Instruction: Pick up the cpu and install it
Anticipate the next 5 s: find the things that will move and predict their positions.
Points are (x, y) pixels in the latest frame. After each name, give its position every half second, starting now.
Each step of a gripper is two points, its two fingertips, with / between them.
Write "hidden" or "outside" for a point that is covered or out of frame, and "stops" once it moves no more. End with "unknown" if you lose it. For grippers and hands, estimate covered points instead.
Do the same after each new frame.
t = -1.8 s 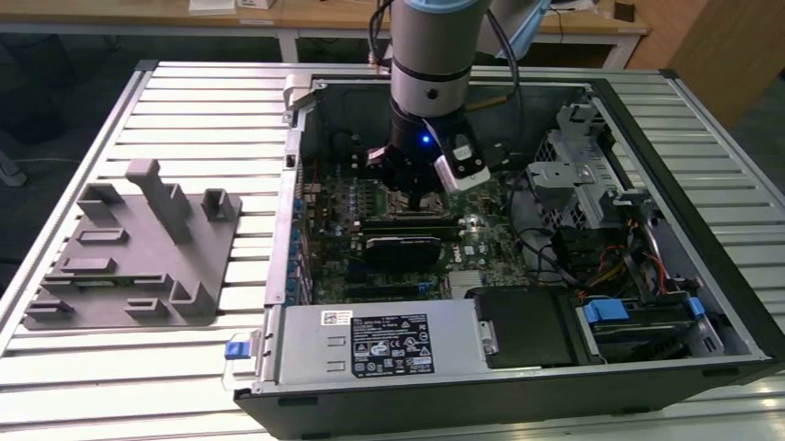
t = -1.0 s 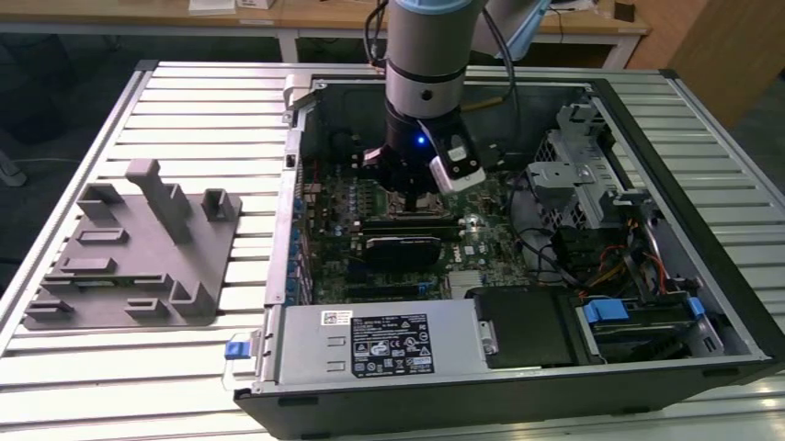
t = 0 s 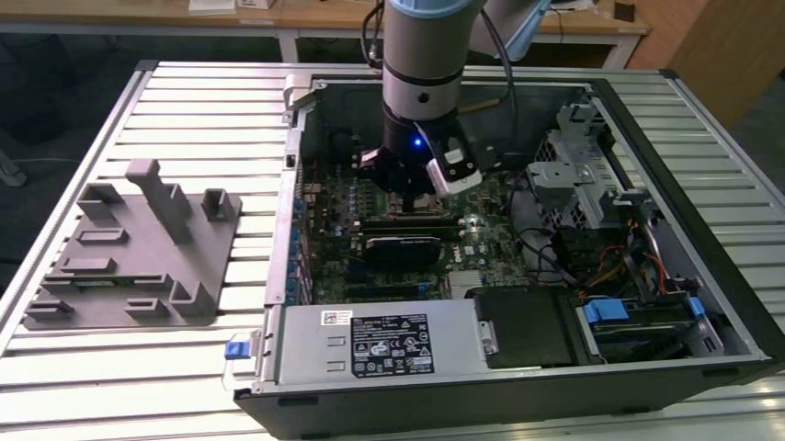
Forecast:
gripper: (407, 207)/(407, 207) (406, 207)/(405, 207) (405, 209)/(404, 209) (403, 211)/(403, 211) (401, 211)/(401, 211) (398, 211)/(397, 211) (395, 212)/(395, 212) stops

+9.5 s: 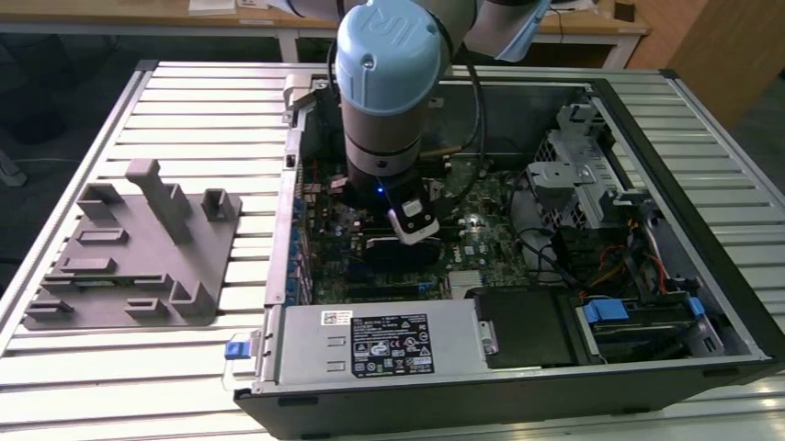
gripper: (378, 217)/(378, 217) (378, 217)/(378, 217) (380, 217)/(380, 217) (381, 216)/(381, 216) (381, 212)/(381, 212) (382, 207)/(381, 206) (382, 203)/(382, 203) (382, 203)/(382, 203) (383, 203)/(383, 203) (390, 203)/(390, 203) (398, 201)/(398, 201)

